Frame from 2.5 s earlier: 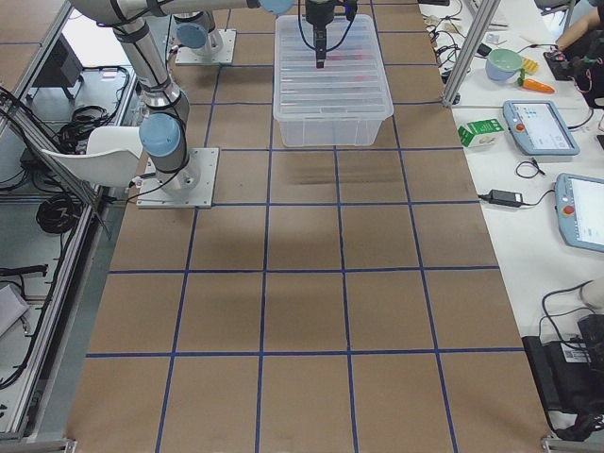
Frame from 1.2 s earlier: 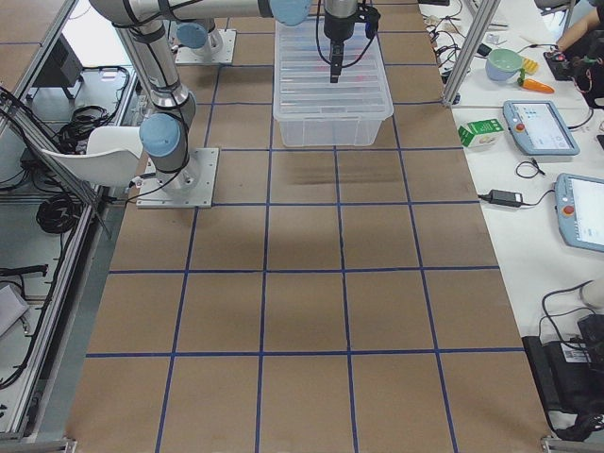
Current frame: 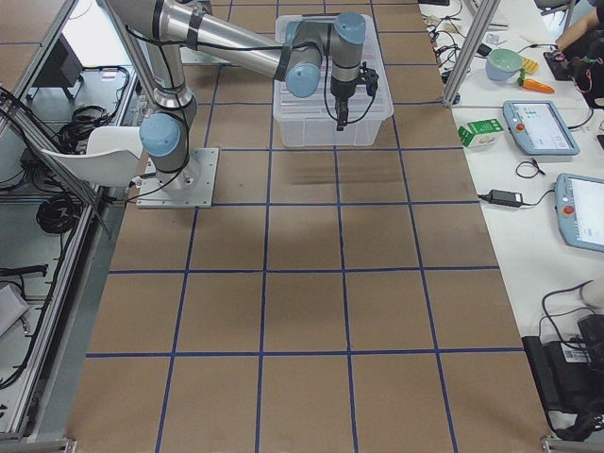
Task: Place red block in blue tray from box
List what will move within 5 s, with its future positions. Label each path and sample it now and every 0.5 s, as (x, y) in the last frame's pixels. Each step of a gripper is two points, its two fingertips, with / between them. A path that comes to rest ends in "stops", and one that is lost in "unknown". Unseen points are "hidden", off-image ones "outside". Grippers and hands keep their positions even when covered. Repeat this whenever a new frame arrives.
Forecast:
clear plastic box lid: (330, 64) (330, 64) (331, 68) (332, 75) (332, 82) (333, 90) (333, 98) (333, 103) stops
robot's left gripper: outside outside outside outside outside outside outside outside/(319, 11) (315, 19)/(316, 28) (316, 34)/(316, 43) (317, 43)/(317, 52)
robot's right gripper: (338, 110)/(340, 129) (340, 112)/(342, 132) (343, 120)/(346, 140) (344, 127)/(348, 148) (346, 138)/(348, 160) (347, 147)/(348, 170) (346, 157)/(346, 180) (345, 163)/(345, 186) (345, 163)/(345, 187) (351, 155)/(351, 179) (342, 122)/(343, 146)

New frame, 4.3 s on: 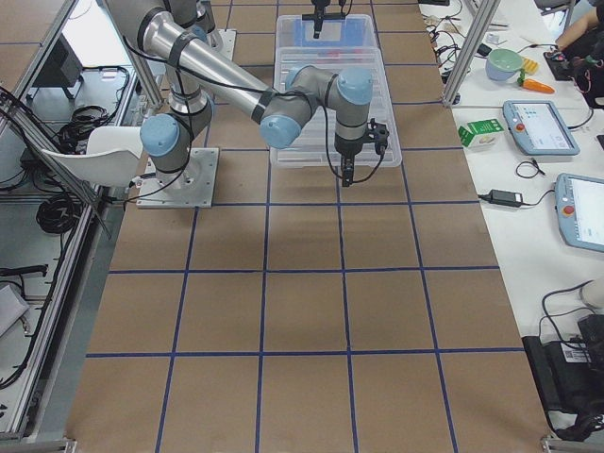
robot's left gripper: (316, 28)/(316, 37) (316, 39)/(316, 48) (318, 48)/(318, 56) (320, 53)/(320, 61) (319, 58)/(319, 66) (319, 60)/(319, 68) (321, 61)/(321, 65) (327, 43)/(327, 47) (328, 10)/(329, 14) outside outside
robot's right gripper: (346, 162)/(346, 186) (351, 138)/(352, 162) (328, 105)/(328, 130) (325, 85)/(324, 108) (324, 60)/(320, 80) (324, 55)/(322, 74) (324, 56)/(322, 75) (329, 58)/(327, 77) stops

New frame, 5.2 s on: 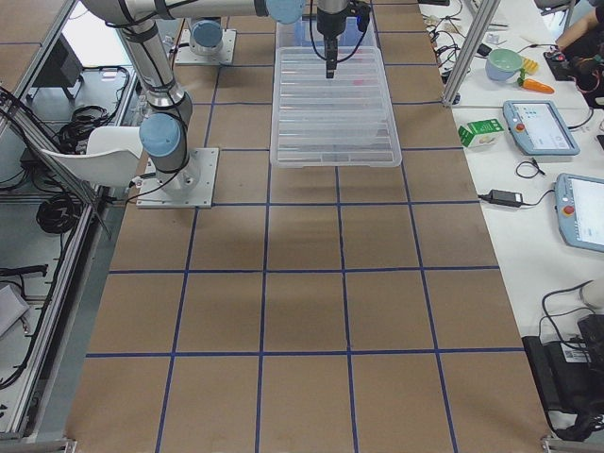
clear plastic box lid: (333, 105) (333, 105) (333, 105) (333, 105) (333, 105) (333, 100) (333, 91) (332, 82) (332, 74) (331, 67) (330, 64)
robot's left gripper: (326, 5)/(326, 9) (323, 23)/(323, 26) (323, 28)/(323, 32) (325, 31)/(325, 34) (326, 27)/(326, 35) (330, 11)/(330, 21) outside outside outside outside outside
robot's right gripper: (329, 58)/(330, 78) (335, 71)/(336, 92) (337, 109)/(341, 132) (335, 165)/(340, 190) (330, 174)/(334, 198) (328, 172)/(328, 196) (329, 162)/(329, 186) (333, 147)/(331, 169) (337, 130)/(335, 151) (336, 123)/(335, 143) (338, 119)/(339, 139)

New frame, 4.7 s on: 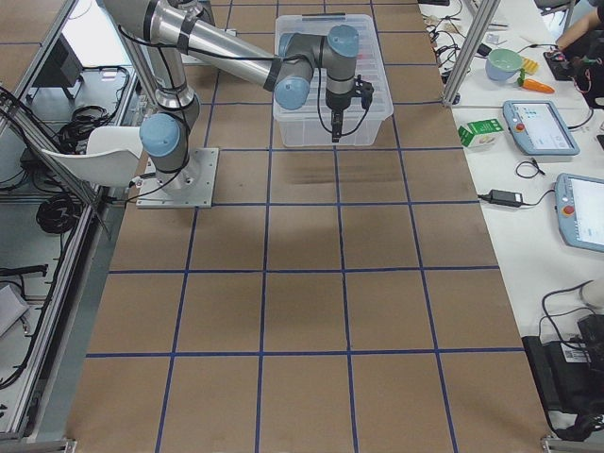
robot's right gripper: (336, 121)/(336, 141) (343, 114)/(344, 134) (332, 84)/(331, 104) (316, 68)/(315, 88) (310, 53)/(310, 72) (314, 50)/(314, 69) (319, 49)/(320, 69) stops

